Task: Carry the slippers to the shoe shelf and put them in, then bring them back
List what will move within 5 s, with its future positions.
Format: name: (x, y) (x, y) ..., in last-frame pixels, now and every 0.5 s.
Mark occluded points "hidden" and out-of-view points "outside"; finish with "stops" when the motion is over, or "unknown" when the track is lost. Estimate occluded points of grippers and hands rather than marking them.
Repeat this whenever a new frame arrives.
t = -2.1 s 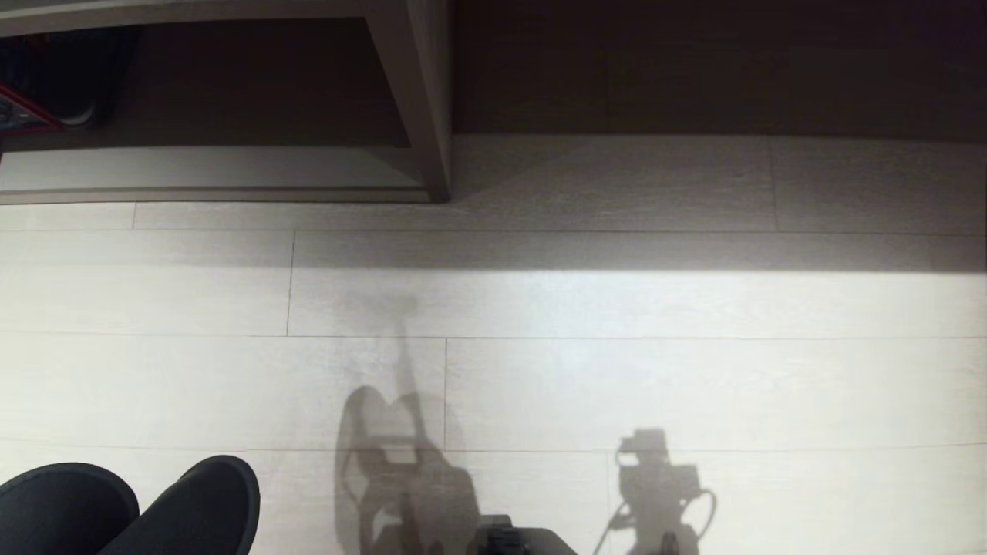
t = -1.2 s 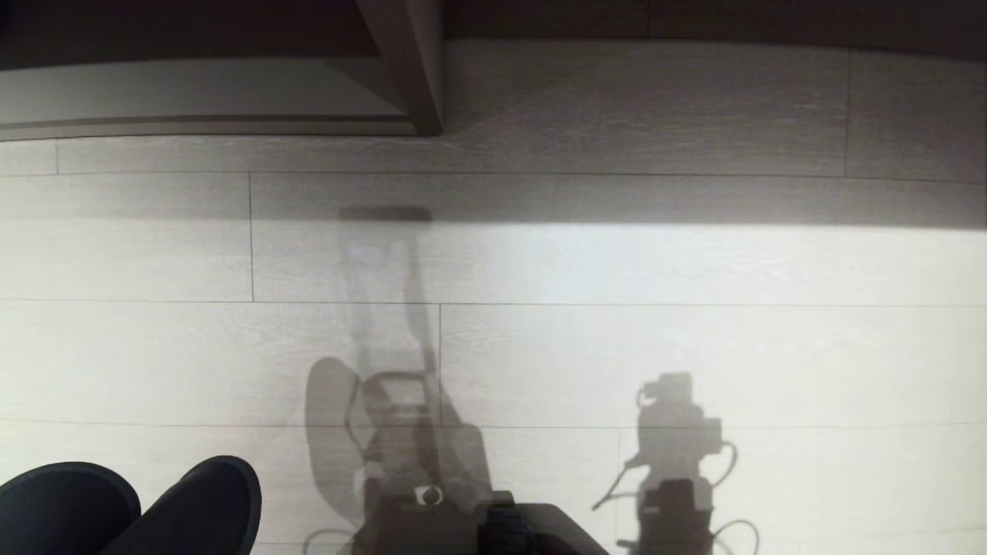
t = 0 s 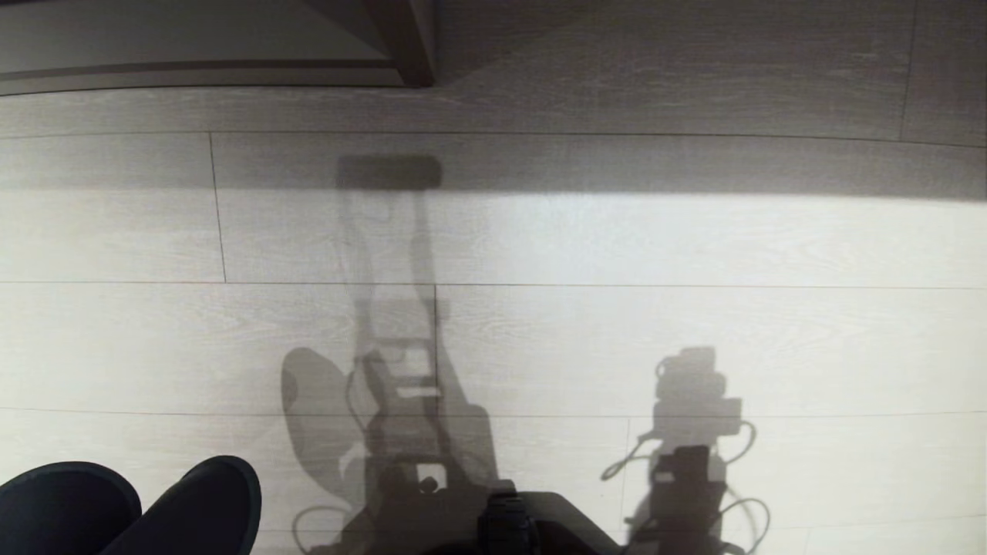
blue-grey slipper: (188, 524) (112, 388) (35, 253) (33, 183) (20, 86) (36, 149) (60, 118) (84, 87) (116, 56) (155, 37) (195, 25)

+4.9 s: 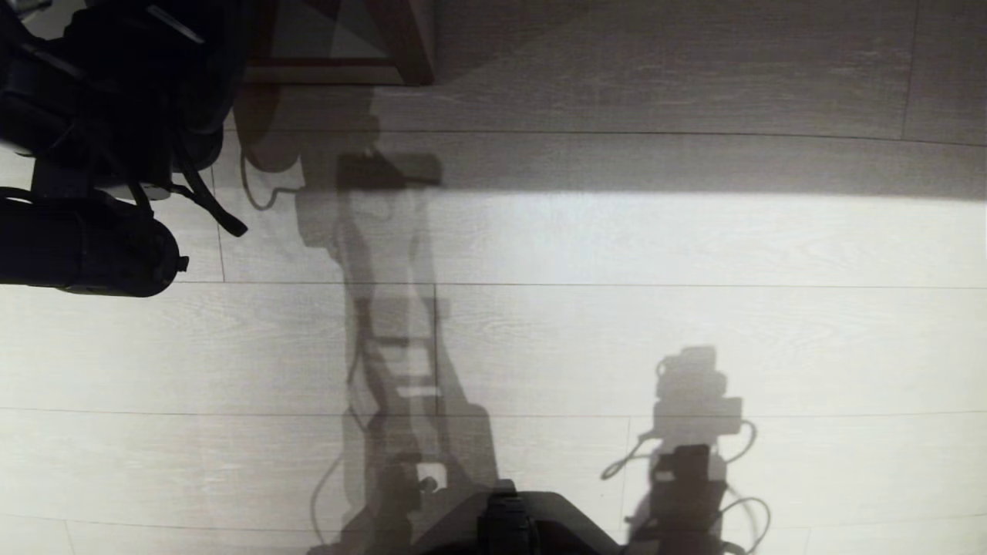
blue-grey slipper: hidden hidden hidden hidden hidden hidden (141, 37) (140, 37) (137, 36) (128, 33) (103, 27)
blue-grey slipper: (193, 28) (203, 19) (193, 12) (197, 9) (220, 9) stops

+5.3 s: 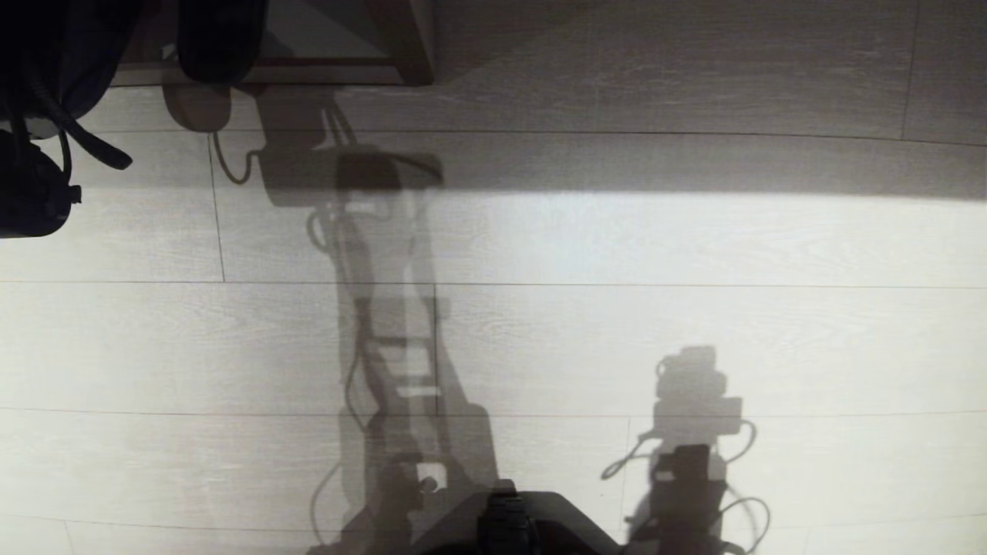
blue-grey slipper: (89, 25) (123, 25) (162, 30) (181, 34) (183, 35) (170, 39) (156, 42) stops
blue-grey slipper: (219, 8) (228, 8) (244, 7) (255, 6) stops

